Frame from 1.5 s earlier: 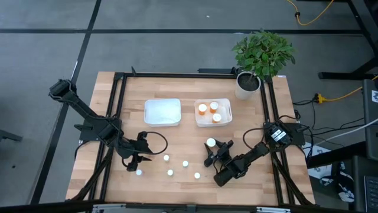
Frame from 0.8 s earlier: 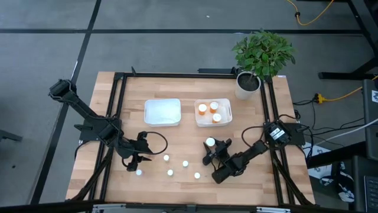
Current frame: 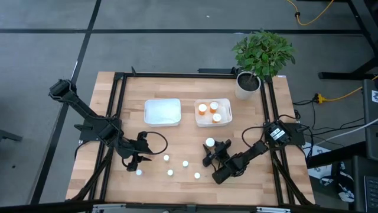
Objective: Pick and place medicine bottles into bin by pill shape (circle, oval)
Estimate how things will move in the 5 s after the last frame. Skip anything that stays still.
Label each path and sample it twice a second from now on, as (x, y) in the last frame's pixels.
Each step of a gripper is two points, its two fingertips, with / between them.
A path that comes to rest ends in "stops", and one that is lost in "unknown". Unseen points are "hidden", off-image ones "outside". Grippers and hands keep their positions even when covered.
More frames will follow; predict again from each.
robot's right gripper: (203, 144)/(210, 140) (203, 145)/(210, 140) (204, 144)/(210, 139) (202, 145)/(213, 136) (206, 153)/(216, 142) (205, 149)/(213, 137) (208, 142)/(220, 135) (204, 149)/(217, 142) stops

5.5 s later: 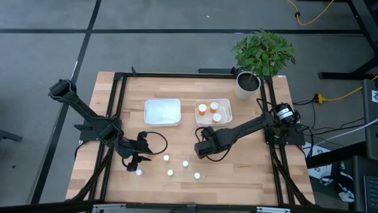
robot's right gripper: (206, 147)/(214, 143) (207, 134)/(215, 130) (204, 118)/(212, 114) (201, 117)/(208, 113) (200, 118)/(207, 115) (200, 120)/(207, 116) (199, 119)/(208, 115) (197, 121)/(206, 115) (197, 141)/(204, 133) (200, 157)/(207, 147) (201, 162)/(207, 152)

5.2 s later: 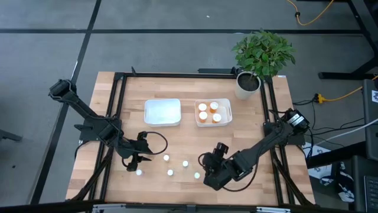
robot's right gripper: (204, 168)/(208, 157) (206, 174)/(211, 163) (214, 166)/(217, 153) (224, 151)/(228, 141) (238, 151)/(232, 140) (236, 145)/(232, 134) (234, 139)/(231, 128) stops

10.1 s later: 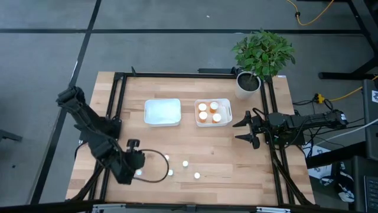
robot's left gripper: (141, 162)/(140, 168) (137, 166)/(137, 173) (139, 166)/(139, 179) (141, 167)/(140, 179) (140, 168)/(140, 175) (144, 156)/(143, 161) (160, 119)/(160, 123) (170, 108)/(169, 112) (170, 109)/(169, 113) (171, 108)/(170, 115) (173, 108)/(172, 116)

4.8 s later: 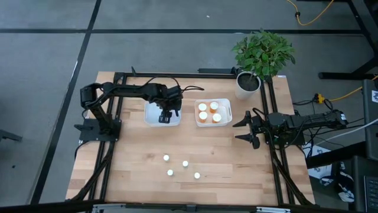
robot's left gripper: (173, 107)/(171, 115) (166, 124)/(162, 132) (168, 149)/(163, 157) (169, 153)/(164, 161) (170, 153)/(165, 160) (173, 150)/(166, 156) (178, 148)/(171, 151) (179, 151)/(171, 151) (181, 152)/(173, 151) (179, 150)/(172, 152) (176, 150)/(170, 154)

